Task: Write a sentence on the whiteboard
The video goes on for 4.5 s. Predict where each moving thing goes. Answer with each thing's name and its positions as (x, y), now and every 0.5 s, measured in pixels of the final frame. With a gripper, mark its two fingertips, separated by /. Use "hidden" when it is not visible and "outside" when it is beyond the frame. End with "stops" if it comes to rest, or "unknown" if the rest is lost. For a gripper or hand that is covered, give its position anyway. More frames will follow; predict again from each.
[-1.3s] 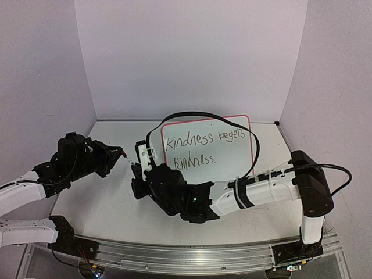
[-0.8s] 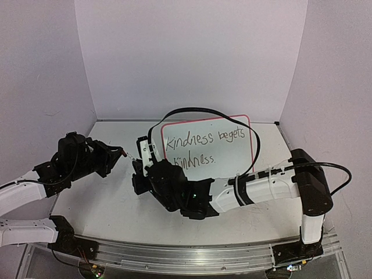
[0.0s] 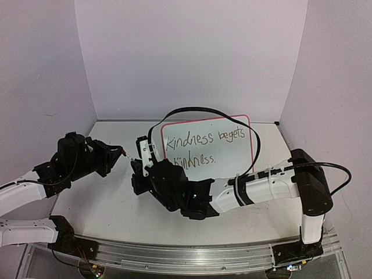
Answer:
white marker pen: (135, 162) (135, 163) (134, 163) (131, 161) (127, 159) (126, 158) (136, 172) (148, 199) (147, 208) (146, 209)
brown marker cap: (123, 152) (123, 153) (122, 152) (120, 150) (117, 147) (115, 147) (124, 163) (136, 192) (135, 200) (134, 200)
robot's left gripper: (120, 151)/(121, 148) (120, 151)/(120, 148) (120, 151)/(120, 148) (120, 150)/(120, 147) (115, 147)/(115, 144) (113, 146)/(114, 143) (102, 153)/(109, 141) (94, 150)/(105, 138) (92, 142)/(105, 129) (80, 109)/(99, 96)
robot's right gripper: (133, 163)/(135, 162) (134, 166)/(136, 165) (133, 164)/(135, 163) (129, 160)/(132, 159) (122, 153)/(124, 152) (121, 152)/(123, 151) (143, 171)/(145, 170) (139, 199)/(142, 197) (161, 206)/(175, 196) (242, 106)/(269, 107)

